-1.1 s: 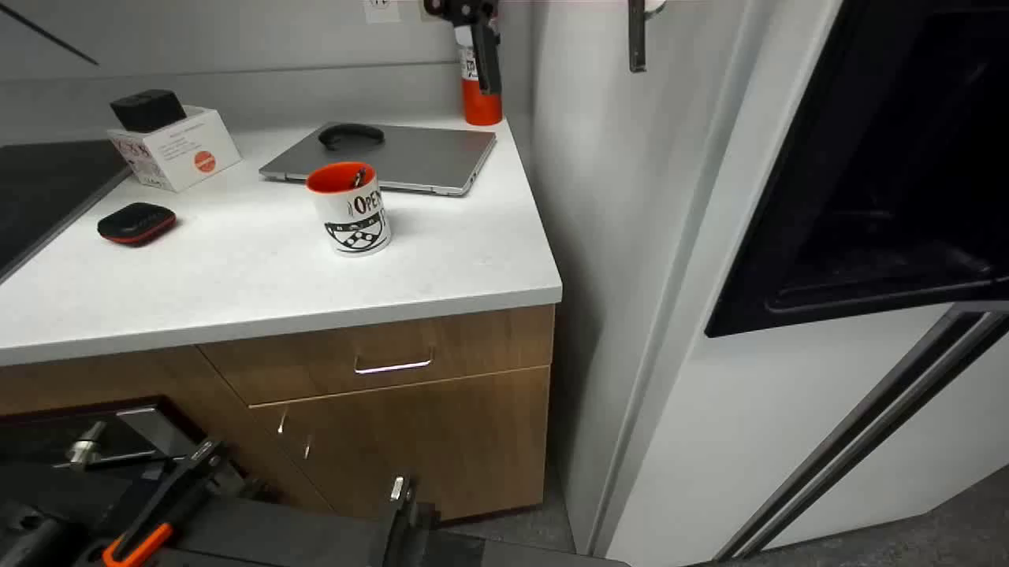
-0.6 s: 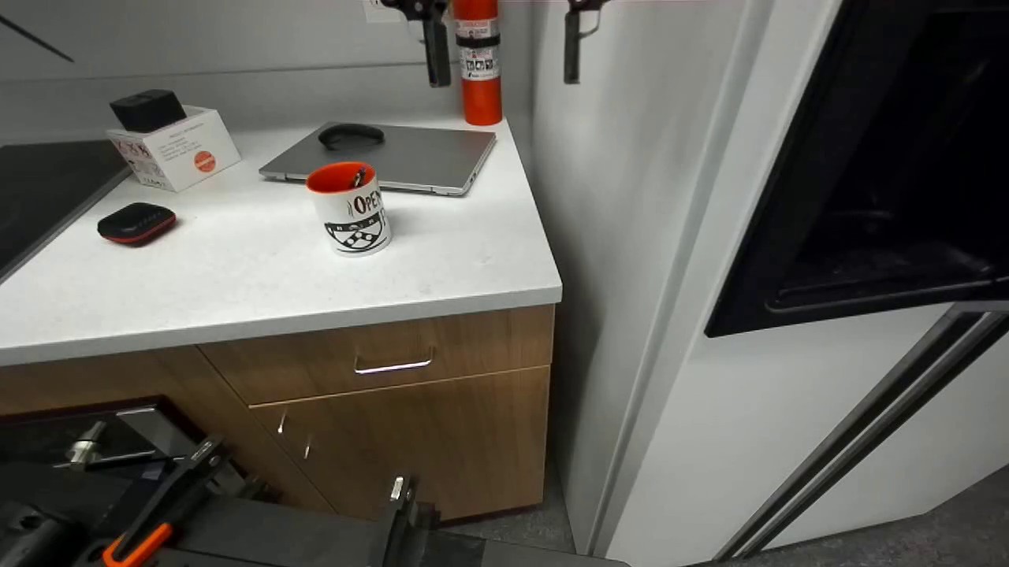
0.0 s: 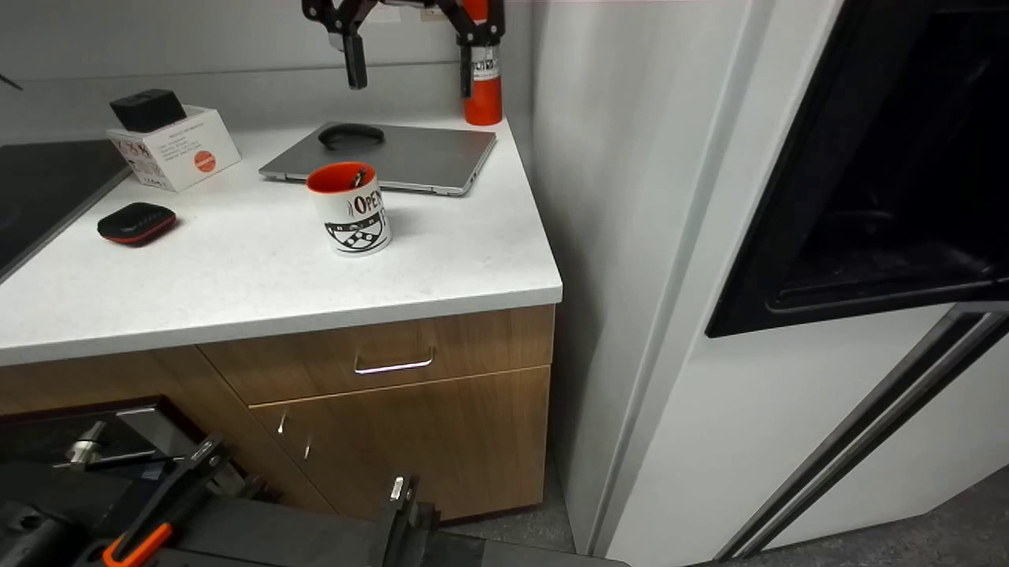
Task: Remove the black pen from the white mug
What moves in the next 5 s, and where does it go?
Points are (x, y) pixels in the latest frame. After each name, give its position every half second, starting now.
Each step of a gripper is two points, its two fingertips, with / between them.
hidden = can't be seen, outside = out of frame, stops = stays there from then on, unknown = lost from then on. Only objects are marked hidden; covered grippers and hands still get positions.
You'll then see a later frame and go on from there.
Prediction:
black pen: (356, 206) (356, 206) (356, 206) (356, 206) (356, 206) (356, 206) (356, 197) (356, 160) (355, 123) (389, 138) (445, 187)
black robot gripper: (358, 88)/(465, 98) (348, 94)/(451, 109) (317, 110)/(405, 143) (323, 137)/(398, 169) (333, 151)/(384, 174) (342, 166)/(371, 179) (348, 167)/(361, 174) (345, 134)/(360, 140) (342, 100)/(358, 106) (373, 122)/(389, 127) (428, 180)/(442, 185)

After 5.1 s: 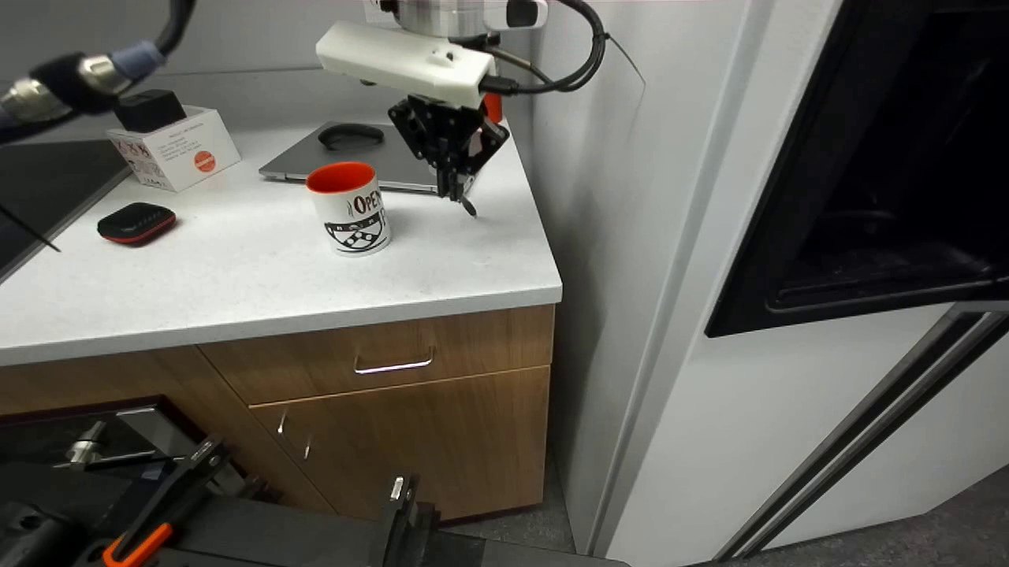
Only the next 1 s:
black pen: (460, 200) (406, 246) (388, 246)
black robot gripper: (443, 195)/(456, 200) (377, 216)/(404, 225) (353, 183)/(418, 210)

